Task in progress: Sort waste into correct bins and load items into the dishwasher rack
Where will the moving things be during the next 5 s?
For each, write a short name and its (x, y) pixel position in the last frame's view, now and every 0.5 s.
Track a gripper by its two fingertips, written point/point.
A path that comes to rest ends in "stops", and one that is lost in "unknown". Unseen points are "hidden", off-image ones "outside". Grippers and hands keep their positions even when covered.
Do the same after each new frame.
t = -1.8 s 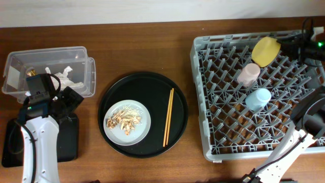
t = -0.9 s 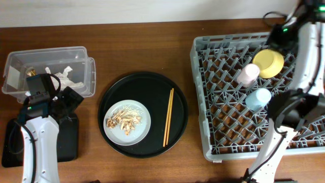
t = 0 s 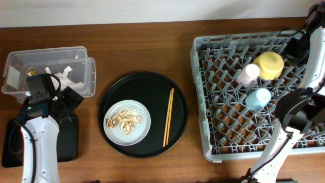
wooden chopstick: (168, 118) (168, 118) (168, 118) (168, 118) (168, 118) (166, 118) (177, 109) (197, 95) (216, 80) (210, 93) (209, 96)
robot's right gripper: (291, 63)/(292, 63) (206, 33)/(233, 36) (161, 99)/(173, 97) (163, 115)/(169, 116) (164, 117)/(170, 118) (162, 116)/(169, 117) (165, 116)/(167, 117) (194, 64)/(194, 64) (222, 74)/(222, 74) (196, 80)/(217, 78) (160, 97)/(178, 93)

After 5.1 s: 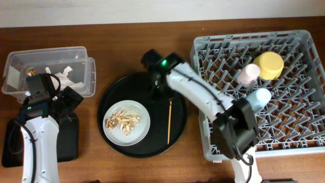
wooden chopstick: (170, 116) (171, 117) (176, 110) (210, 83) (206, 88) (206, 89) stops
robot's left gripper: (58, 119)/(75, 98) (58, 119)/(75, 98) (58, 119)/(75, 98) (58, 119)/(75, 98) (58, 119)/(75, 98) (58, 119)/(75, 98) (91, 118)/(104, 97) (139, 124)/(162, 121) (148, 129)/(159, 129) (149, 131)/(154, 131) (147, 128)/(147, 128)
robot's right gripper: (157, 103)/(172, 99) (164, 112)/(171, 111) (174, 100)/(174, 100) (209, 78)/(212, 78) (196, 82)/(217, 82) (278, 70)/(305, 85) (286, 72)/(313, 89) stops

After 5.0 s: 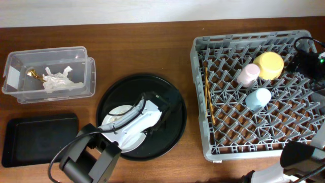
light grey plate: (125, 129) (99, 127) (72, 125) (59, 123) (56, 119) (46, 118) (61, 114) (113, 111) (145, 121) stops
food scraps and rice: hidden hidden hidden (58, 129) (60, 132) (57, 137) stops
robot's left gripper: (147, 128)/(147, 128) (128, 114)/(128, 114) (89, 102)/(89, 102) (67, 102)/(67, 102) (51, 99)/(51, 99) (26, 103)/(26, 103) (35, 101)/(35, 101) (124, 102)/(124, 102) (166, 120)/(169, 120) (137, 104)/(153, 102) (41, 102)/(67, 82)
robot's right gripper: (286, 72)/(313, 89) (286, 72)/(313, 89) (286, 72)/(313, 89) (286, 72)/(313, 89) (286, 72)/(313, 89) (286, 72)/(313, 89) (286, 72)/(313, 89) (286, 72)/(313, 89) (286, 72)/(313, 89) (286, 72)/(313, 89) (254, 62)/(276, 77)

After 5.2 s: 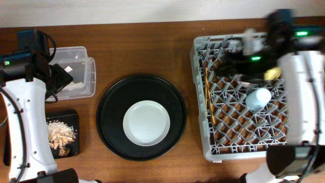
light grey plate: (146, 123) (146, 123) (145, 123) (152, 109) (215, 58) (218, 56) (209, 59) stops
robot's right gripper: (210, 75)/(233, 79) (155, 106)/(172, 99) (158, 121)/(171, 118) (174, 105)/(175, 105) (251, 54)/(251, 54) (243, 56)/(243, 56) (219, 51)/(235, 51) (211, 43)/(246, 44) (233, 125)/(266, 127) (233, 132)/(265, 135) (225, 120)/(252, 116)

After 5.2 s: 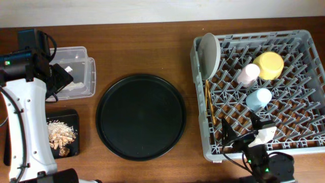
robot's left gripper: (35, 104)/(61, 83) (35, 104)/(61, 83) (35, 104)/(61, 83) (35, 104)/(61, 83) (38, 116)/(64, 95) (73, 131)/(93, 113) (75, 129)/(97, 117) (77, 118)/(105, 114) stops
robot's right gripper: (223, 117)/(249, 112) (228, 110)/(253, 108) (233, 110)/(260, 110) stops

